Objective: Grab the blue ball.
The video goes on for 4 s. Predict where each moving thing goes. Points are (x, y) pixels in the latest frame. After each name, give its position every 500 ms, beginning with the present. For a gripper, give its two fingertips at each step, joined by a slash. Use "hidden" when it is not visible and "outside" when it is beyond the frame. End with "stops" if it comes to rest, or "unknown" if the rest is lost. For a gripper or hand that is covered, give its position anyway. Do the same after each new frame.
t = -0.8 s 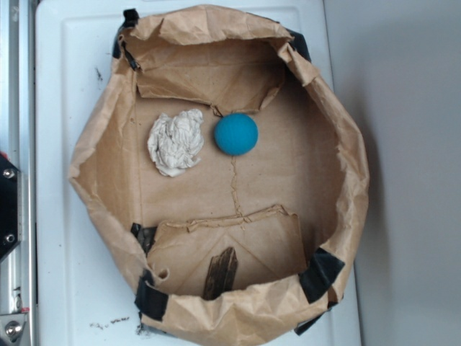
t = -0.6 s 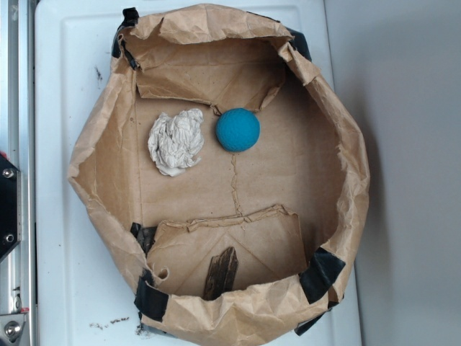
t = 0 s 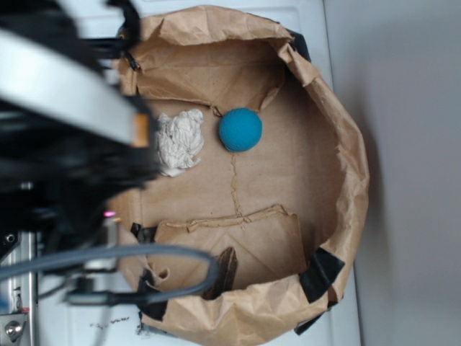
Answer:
black robot gripper: (81, 112)/(81, 198) (158, 100)/(158, 180) (201, 102)/(201, 177) (227, 115)/(225, 182) (255, 105)/(251, 169) (277, 92)/(270, 157) (263, 101)/(254, 163) (253, 107)/(243, 160) (252, 113)/(245, 154)

